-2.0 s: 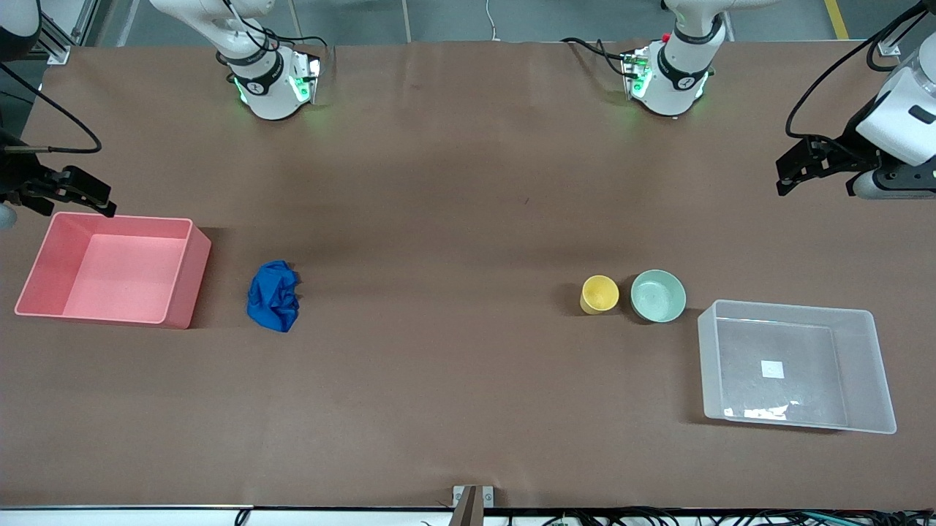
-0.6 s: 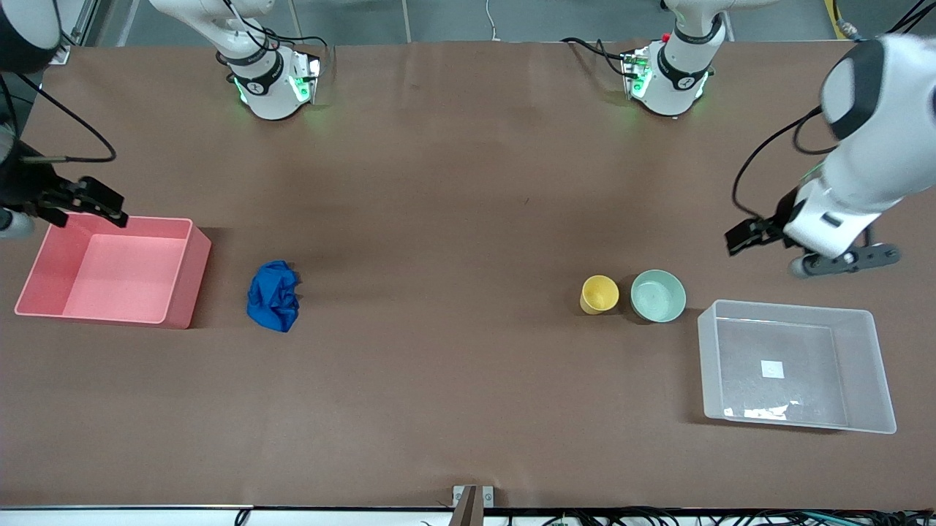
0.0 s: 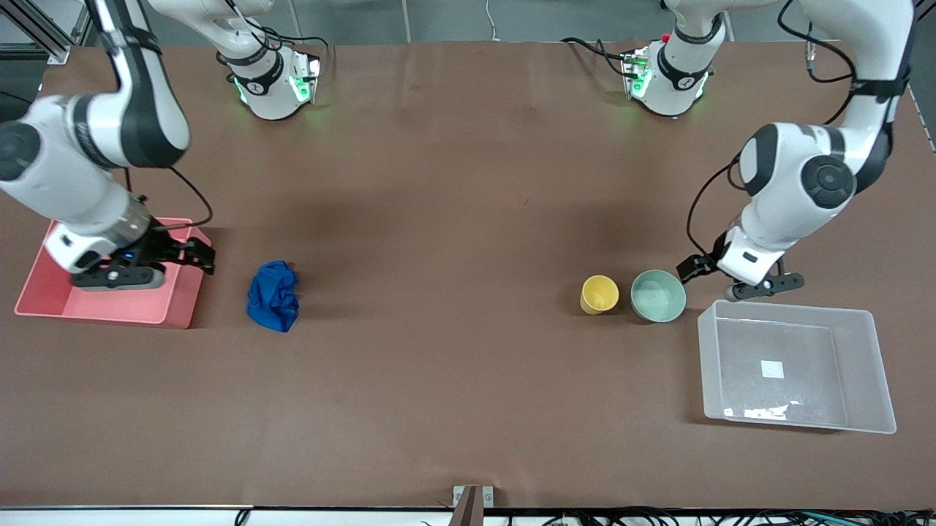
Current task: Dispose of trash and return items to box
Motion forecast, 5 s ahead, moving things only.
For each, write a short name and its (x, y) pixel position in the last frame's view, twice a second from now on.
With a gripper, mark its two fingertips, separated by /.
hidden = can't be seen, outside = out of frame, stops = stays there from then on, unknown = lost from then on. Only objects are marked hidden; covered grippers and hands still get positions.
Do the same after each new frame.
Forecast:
crumpled blue cloth: (273, 295) (273, 295) (273, 295) (269, 292) (266, 290) (250, 286) (180, 264) (145, 258) (153, 263) (162, 266) (162, 266)
mint green bowl: (658, 295) (658, 295) (663, 298) (701, 317) (738, 336) (774, 354) (765, 357) (752, 355) stops
robot's left gripper: (683, 281)/(723, 273) (672, 293)/(700, 287) (673, 293)/(681, 292) (688, 305)/(689, 304) (742, 326)/(743, 326) (806, 359)/(807, 359) (792, 362)/(793, 362) (775, 359)/(780, 359) (779, 363)/(815, 367) (741, 341)/(788, 341) (651, 314)/(693, 309)
robot's right gripper: (166, 272)/(211, 270) (218, 270)/(257, 269) (246, 284)/(281, 283) (261, 287)/(278, 286) (267, 283)/(272, 283) (243, 275)/(249, 275) (170, 251)/(177, 251) (131, 244)/(138, 244) (137, 256)/(151, 257) (98, 257)/(138, 257) (31, 239)/(84, 234)

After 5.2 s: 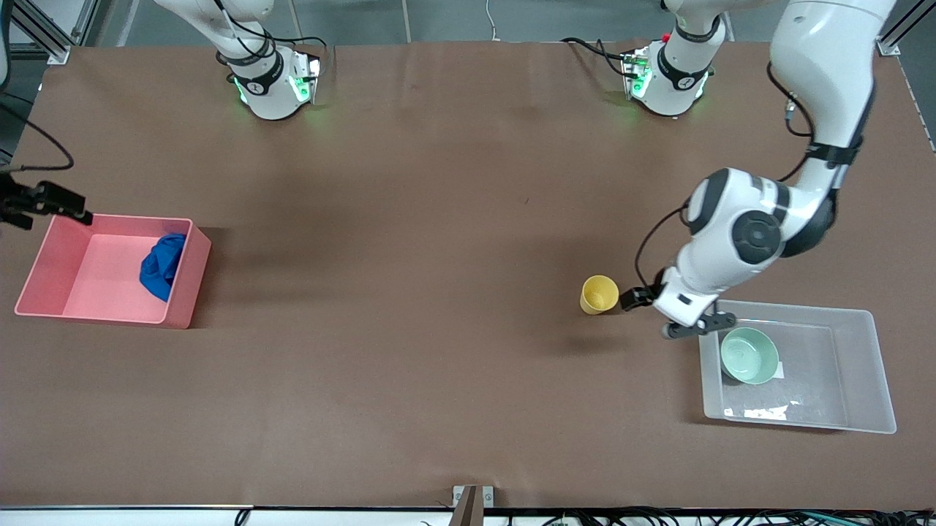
yellow cup: (600, 294) (600, 294) (601, 298) (644, 318) (741, 337) (771, 339) (759, 339) stops
robot's left gripper: (627, 307)/(667, 300) (605, 297)/(633, 290) (615, 294)/(617, 294) (643, 315)/(644, 314) (770, 340)/(771, 340) (802, 340)/(803, 340) (778, 340)/(779, 340) (770, 346)/(774, 346) (781, 356)/(816, 359) (808, 314)/(863, 316) (815, 266)/(880, 270)
robot's right gripper: (34, 225)/(89, 220) (39, 177)/(99, 173) (37, 159)/(100, 153) (32, 165)/(96, 158) (42, 184)/(106, 175) stops

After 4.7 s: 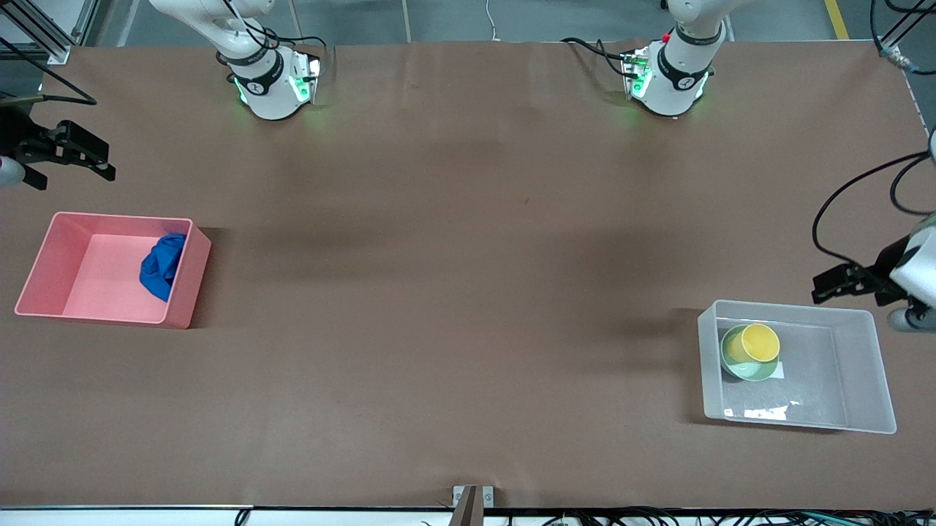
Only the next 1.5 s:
robot's left gripper: (816, 298)/(875, 300) (817, 251)/(885, 255) (820, 201)/(889, 204) (797, 175)/(863, 178)

